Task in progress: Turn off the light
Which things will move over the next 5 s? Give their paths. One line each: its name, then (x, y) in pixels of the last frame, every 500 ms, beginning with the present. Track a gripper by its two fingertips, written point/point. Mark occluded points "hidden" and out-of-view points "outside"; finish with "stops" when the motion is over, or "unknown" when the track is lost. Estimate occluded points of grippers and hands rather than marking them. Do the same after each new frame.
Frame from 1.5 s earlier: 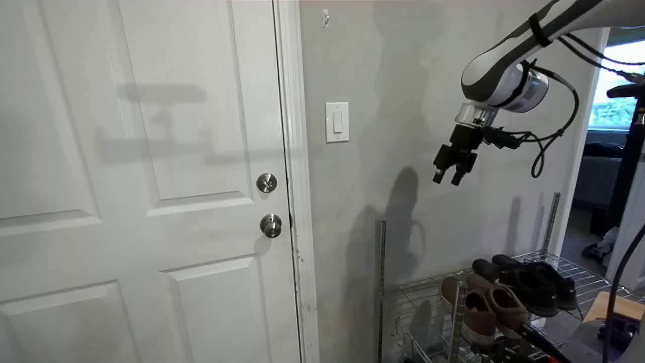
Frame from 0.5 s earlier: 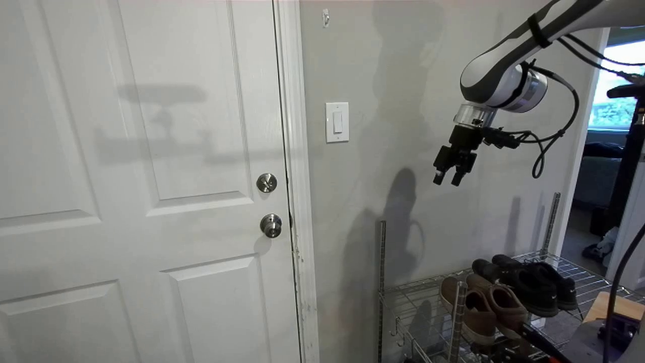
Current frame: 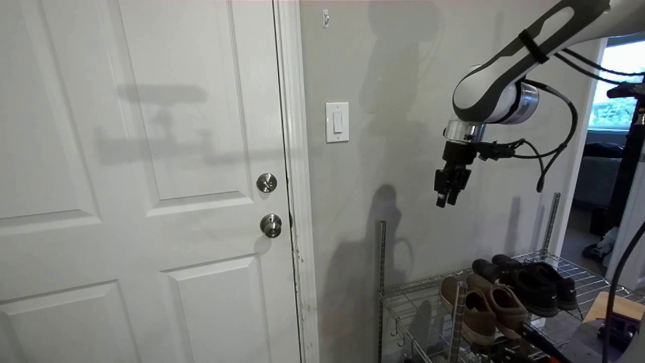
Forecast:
gripper: (452, 204)/(441, 206) (428, 210)/(427, 211) (404, 213)/(404, 213) (391, 195)/(391, 195) (384, 177)/(383, 177) (373, 163)/(372, 163) (361, 148)/(361, 148) (352, 135)/(351, 136) (347, 121)/(346, 122) (349, 124)/(349, 125) (347, 130)/(346, 130)

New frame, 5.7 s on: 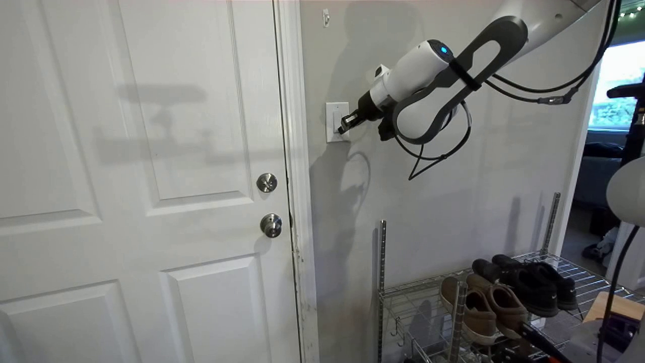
gripper: (341, 131)/(341, 131) (338, 132)/(337, 133) (334, 137)/(333, 137) (334, 142)/(333, 142) (372, 162)/(371, 163) (386, 184)/(386, 185) (388, 192)/(387, 193) (375, 183)/(374, 184) (368, 159)/(367, 160) (354, 140)/(353, 140) (346, 135)/(345, 136)

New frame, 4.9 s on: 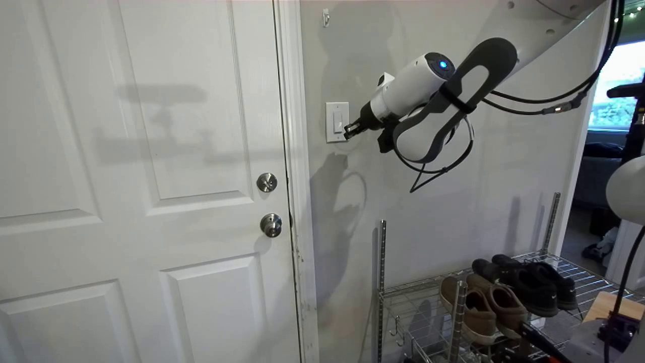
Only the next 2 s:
gripper: (347, 136)/(346, 137) (340, 128)/(339, 128) (340, 128)/(339, 128) (350, 146)/(349, 146) (386, 187)/(385, 187)

